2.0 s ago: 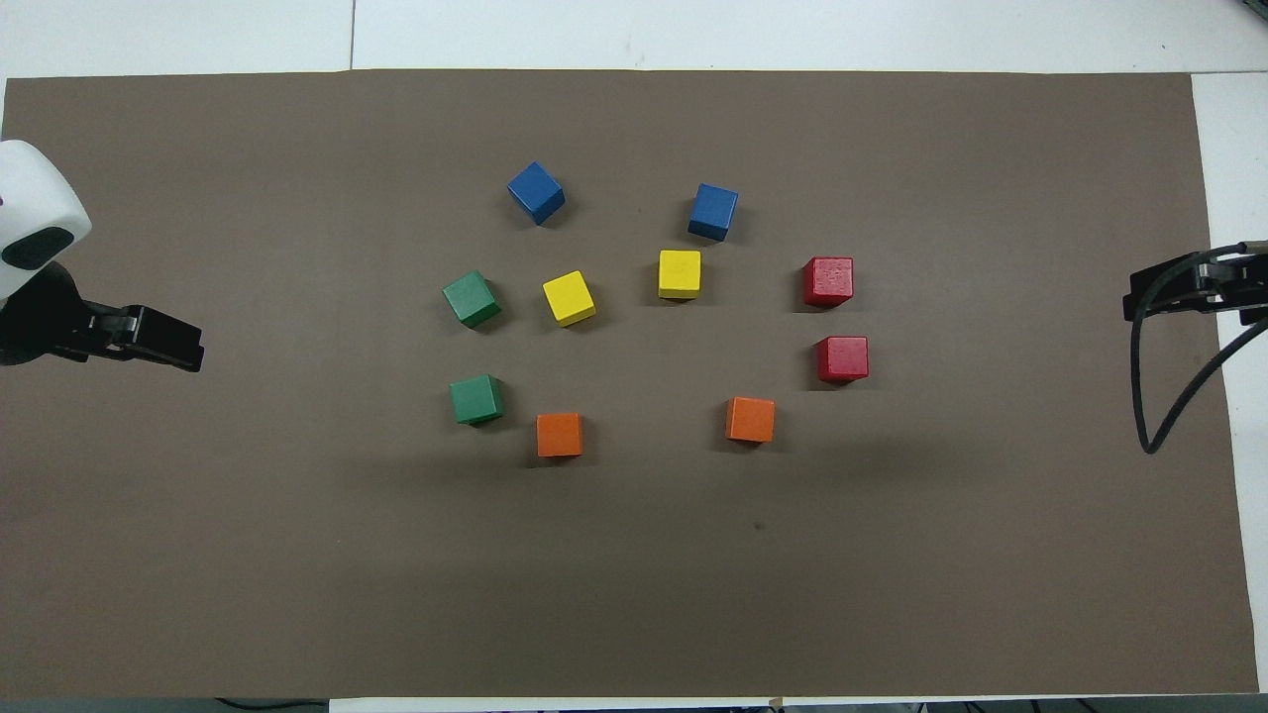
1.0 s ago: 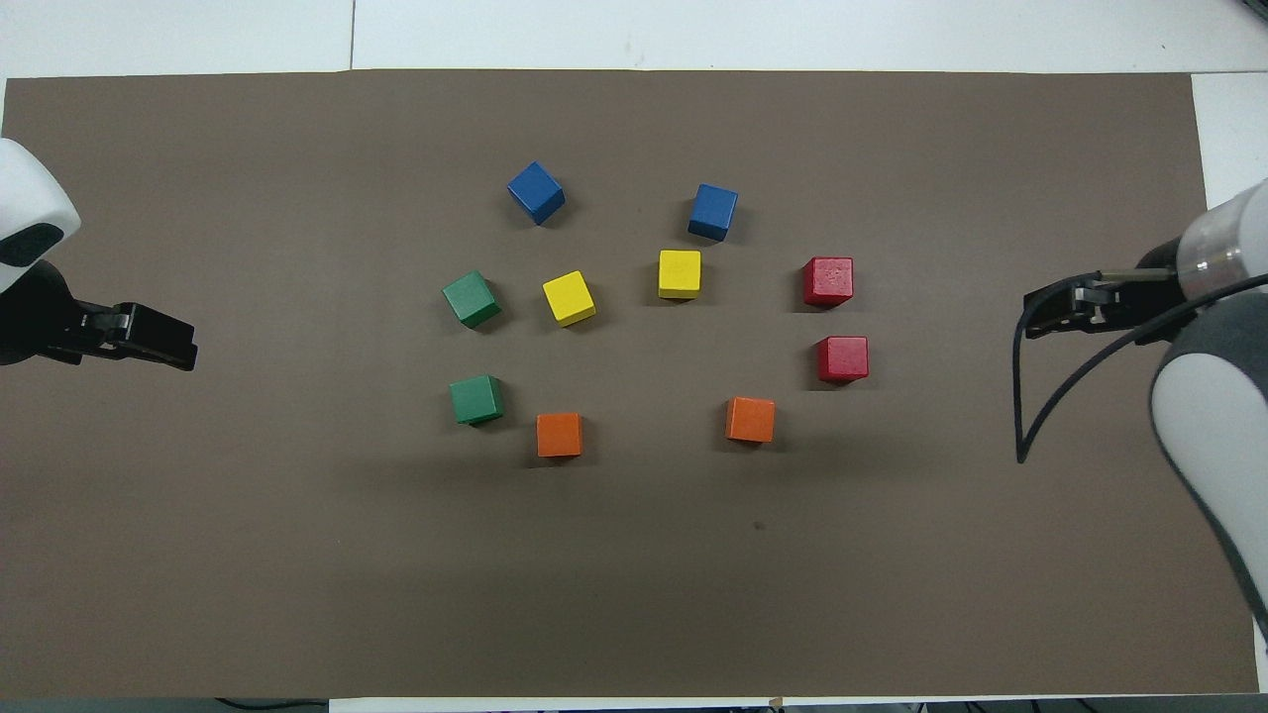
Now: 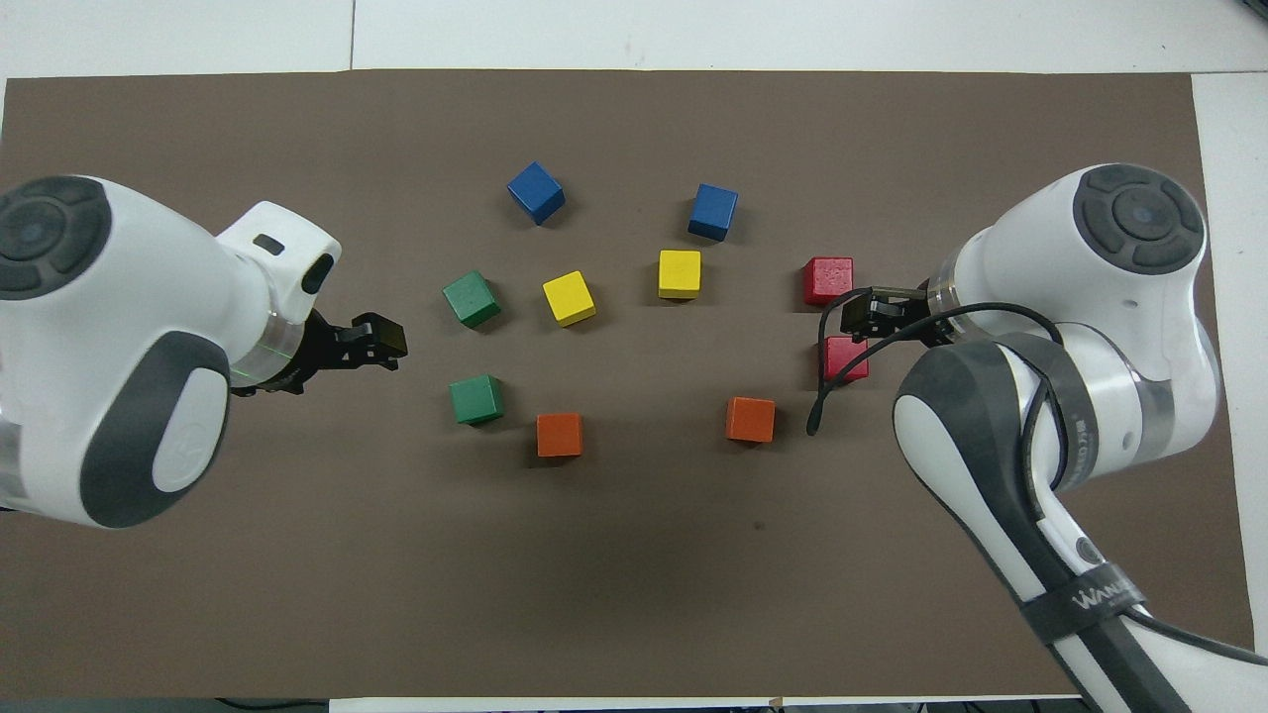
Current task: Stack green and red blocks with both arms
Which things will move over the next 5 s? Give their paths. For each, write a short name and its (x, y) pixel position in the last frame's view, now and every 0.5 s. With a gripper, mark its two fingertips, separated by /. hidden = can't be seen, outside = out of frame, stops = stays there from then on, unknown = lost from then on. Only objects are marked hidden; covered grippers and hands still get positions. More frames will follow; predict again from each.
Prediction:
green block: (475, 400) (475, 400) (478, 402) (481, 400) (480, 399) (396, 367) (286, 342) (248, 333) (236, 337) (239, 339) (249, 343)
red block: (842, 358) (842, 358) (842, 358) (842, 358) (842, 358) (843, 357) (971, 306) (1036, 291) (1020, 306) (1015, 312) (1007, 316)
robot's left gripper: (404, 365)/(319, 387) (458, 374)/(383, 398) (497, 381)/(427, 403) (512, 388)/(447, 413) (499, 394)/(462, 409) (398, 354)/(357, 363) (293, 341)/(250, 344) (266, 333)/(224, 334) (255, 340)/(214, 340) (258, 340)/(217, 345) (266, 344)/(226, 350)
robot's right gripper: (932, 346)/(852, 332) (912, 360)/(836, 347) (890, 367)/(818, 356) (873, 368)/(803, 360) (875, 369)/(806, 363) (864, 367)/(824, 364) (990, 307)/(947, 306) (1056, 305)/(1015, 311) (1040, 316)/(1000, 322) (1036, 323)/(996, 326) (1028, 324)/(989, 327)

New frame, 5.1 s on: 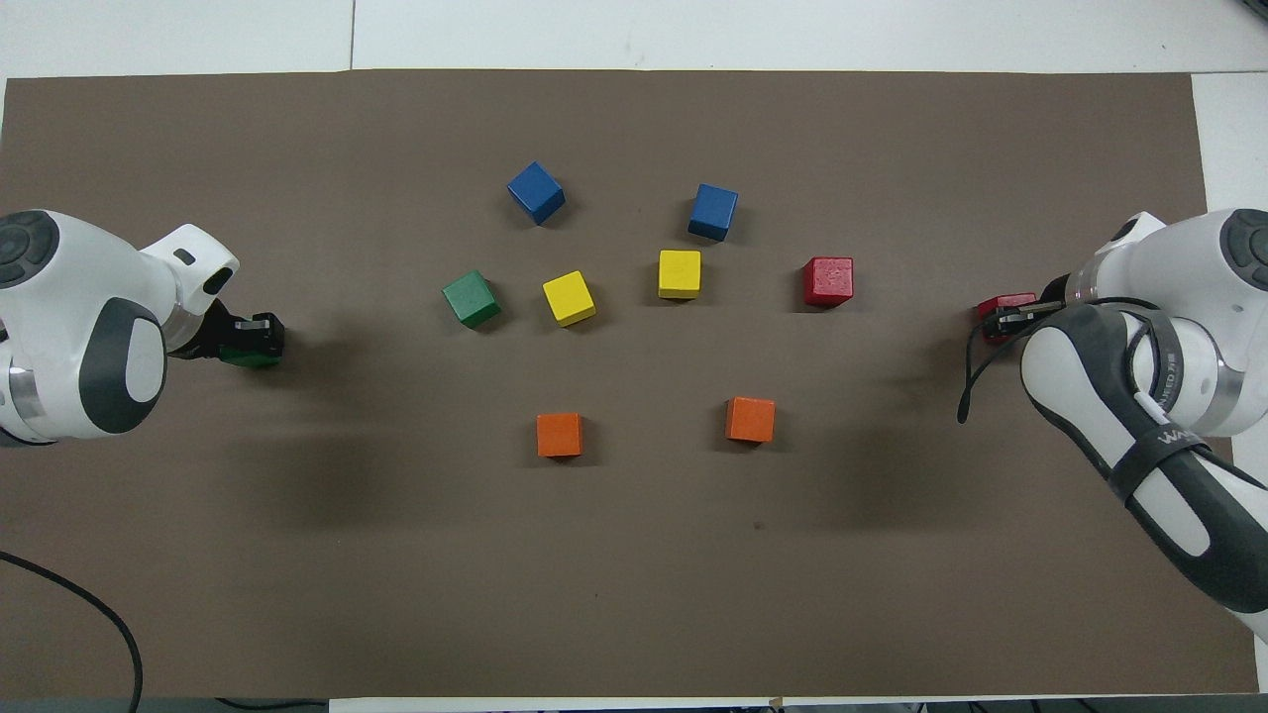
green block: (472, 299) (472, 299) (472, 299) (472, 299) (472, 299) (472, 299) (472, 301) (473, 303) (467, 308) (444, 311) (328, 326)
red block: (828, 281) (828, 281) (828, 281) (828, 281) (828, 281) (828, 281) (828, 281) (828, 281) (826, 285) (826, 285) (931, 287)
robot's left gripper: (271, 345)/(230, 350) (280, 335)/(210, 344) (331, 278)/(260, 305) (460, 284)/(396, 327) (483, 260)/(423, 301) (490, 268)/(432, 307) (493, 275)/(436, 313) (493, 271)/(438, 311) (480, 291)/(449, 314) (389, 302)/(346, 317) (238, 333)/(192, 334)
robot's right gripper: (1027, 325)/(988, 328) (1038, 326)/(979, 330) (1030, 293)/(957, 295) (962, 239)/(882, 244) (923, 223)/(844, 225) (901, 238)/(824, 227) (882, 255)/(811, 241) (862, 271)/(795, 258) (853, 281)/(792, 275) (860, 281)/(821, 280) (1010, 263)/(965, 265)

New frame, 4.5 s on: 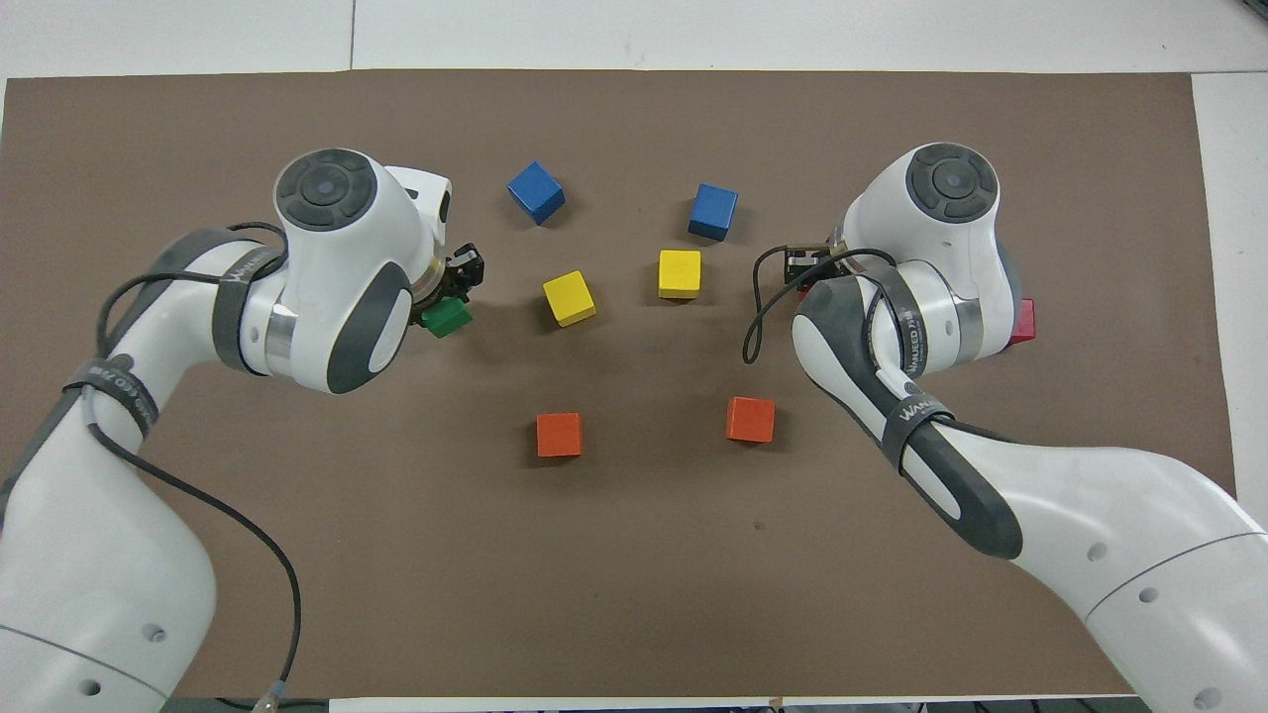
green block: (444, 311) (328, 326) (212, 341) (221, 346) stops
red block: (826, 285) (931, 287) (1036, 289) (1034, 306) (1031, 309) stops
robot's left gripper: (389, 302)/(346, 317) (238, 333)/(192, 334) (244, 330)/(200, 329) (243, 337)/(201, 342) (246, 337)/(204, 342) (248, 337)/(206, 343) (249, 339)/(207, 344) (253, 338)/(202, 344) (253, 334)/(179, 343) (165, 320)/(72, 331) (126, 344)/(24, 355)
robot's right gripper: (860, 281)/(821, 280) (1010, 263)/(965, 265) (1048, 295)/(1004, 296) (1050, 304)/(1007, 305) (1048, 309)/(1005, 308) (1052, 313)/(1009, 310) (1049, 321)/(1006, 319) stops

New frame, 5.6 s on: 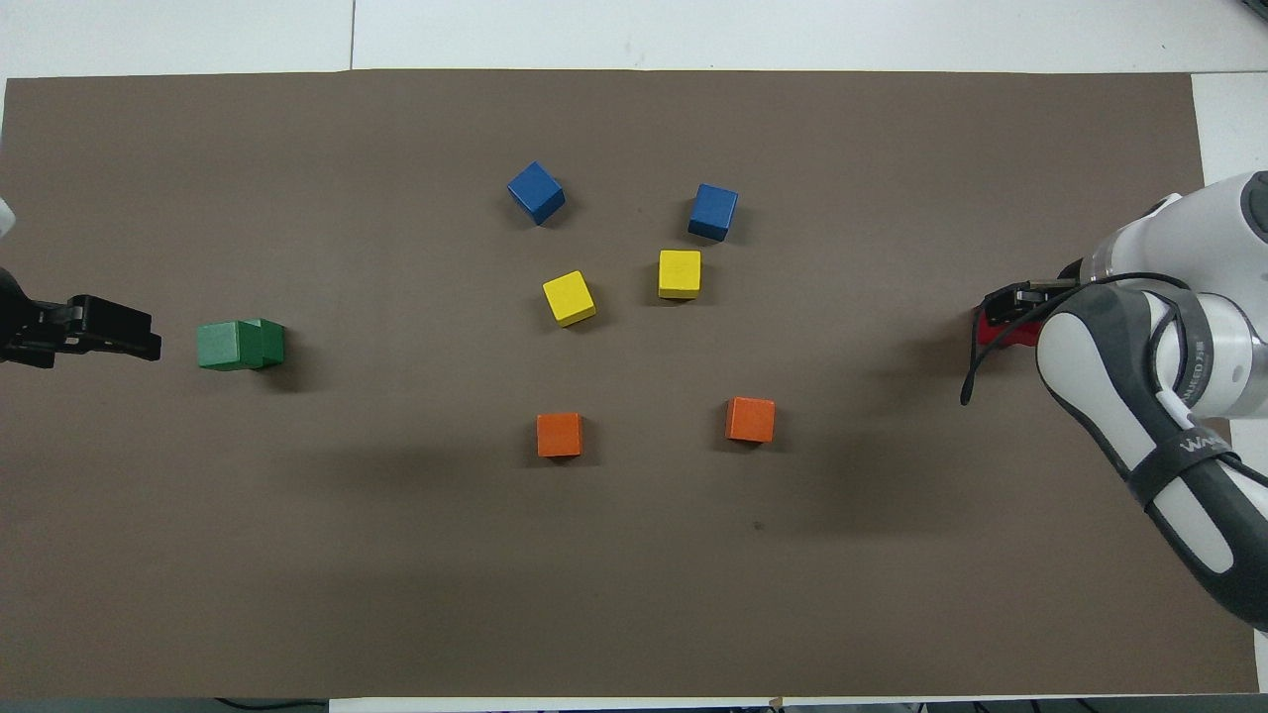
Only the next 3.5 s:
robot's left gripper: (147, 346)/(46, 354) (146, 352)/(45, 360) (138, 344)/(33, 350) (174, 340)/(67, 339) stops
robot's right gripper: (1063, 320)/(994, 316) (1068, 306)/(993, 303) (1081, 276)/(993, 281) (1181, 302)/(1077, 307) (1230, 314)/(1119, 318) (1233, 314)/(1122, 317) (1239, 315)/(1129, 317) (1249, 317)/(1139, 317)

